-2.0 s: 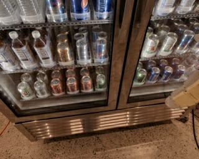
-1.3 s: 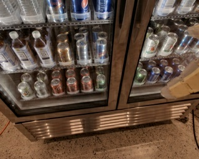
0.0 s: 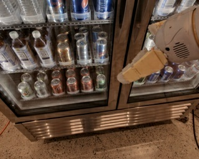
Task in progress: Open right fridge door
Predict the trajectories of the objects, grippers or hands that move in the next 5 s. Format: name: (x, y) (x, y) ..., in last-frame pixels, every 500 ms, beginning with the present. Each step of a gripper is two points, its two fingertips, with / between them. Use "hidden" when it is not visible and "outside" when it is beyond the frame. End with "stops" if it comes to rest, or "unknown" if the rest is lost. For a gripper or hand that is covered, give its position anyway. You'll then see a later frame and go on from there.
robot gripper: (118, 77)/(149, 27) (114, 75)/(146, 25) (103, 68)/(137, 24) (90, 64)/(126, 22) (89, 63)/(126, 20) (83, 60)/(121, 18) (78, 57)/(116, 16) (78, 52)/(119, 16) (81, 48)/(125, 19) (78, 45)/(123, 16) (75, 43)/(120, 13)

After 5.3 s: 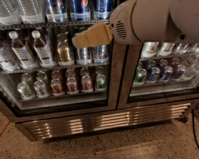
robot gripper: (73, 41)/(119, 11) (68, 40)/(111, 10) (68, 38)/(110, 10) (71, 37)/(112, 10) (74, 37)/(116, 11) (81, 40)/(124, 16) (81, 39)/(125, 17) (78, 37)/(122, 17) (81, 45)/(120, 25) (79, 41)/(119, 22) (73, 39)/(113, 20)

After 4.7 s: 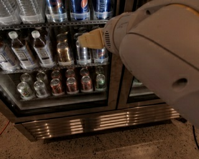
robot gripper: (79, 40)/(118, 21) (73, 40)/(112, 21) (71, 41)/(110, 21) (73, 39)/(111, 19) (74, 35)/(112, 15) (74, 33)/(111, 13) (74, 32)/(111, 13) (78, 28)/(114, 11) (85, 23)/(122, 8) (93, 18)/(129, 6) (95, 17)/(132, 5)

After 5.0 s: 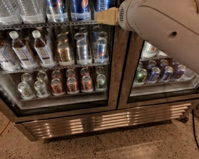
robot gripper: (95, 17)/(132, 5) (95, 20)/(130, 6) (94, 25)/(128, 9) (90, 27)/(125, 11) (87, 27)/(124, 10) (86, 27)/(123, 10) (83, 28)/(121, 10) (81, 27)/(120, 8) (79, 27)/(118, 7) (81, 26)/(117, 7) (81, 25)/(119, 7)

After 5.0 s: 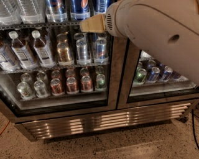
robot gripper: (81, 25)/(119, 7) (89, 27)/(131, 8) (89, 24)/(133, 4) (87, 9)/(133, 1) outside outside outside outside outside outside (83, 1)/(134, 1)

